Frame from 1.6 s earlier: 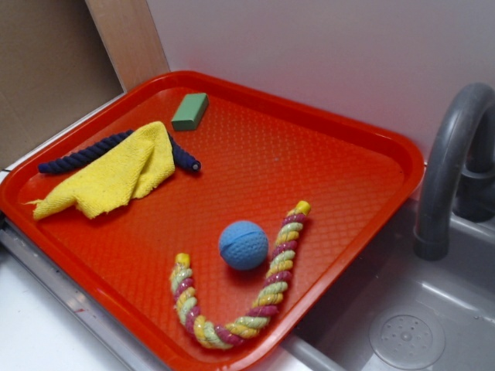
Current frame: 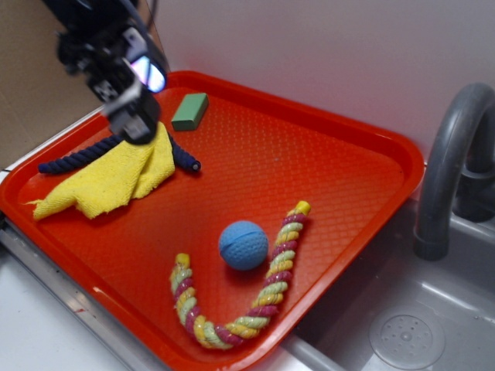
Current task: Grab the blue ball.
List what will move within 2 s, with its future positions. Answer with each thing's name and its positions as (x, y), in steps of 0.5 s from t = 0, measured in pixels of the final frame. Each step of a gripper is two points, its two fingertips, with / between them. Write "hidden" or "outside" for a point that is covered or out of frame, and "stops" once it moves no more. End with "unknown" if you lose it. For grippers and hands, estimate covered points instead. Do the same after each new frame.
blue ball: (244, 245) (244, 245) (250, 245) (231, 242) (174, 171)
robot's right gripper: (158, 83)/(151, 120) (224, 177)/(210, 229) (243, 230)/(226, 283) (273, 248)/(260, 292) (188, 157)/(185, 184)

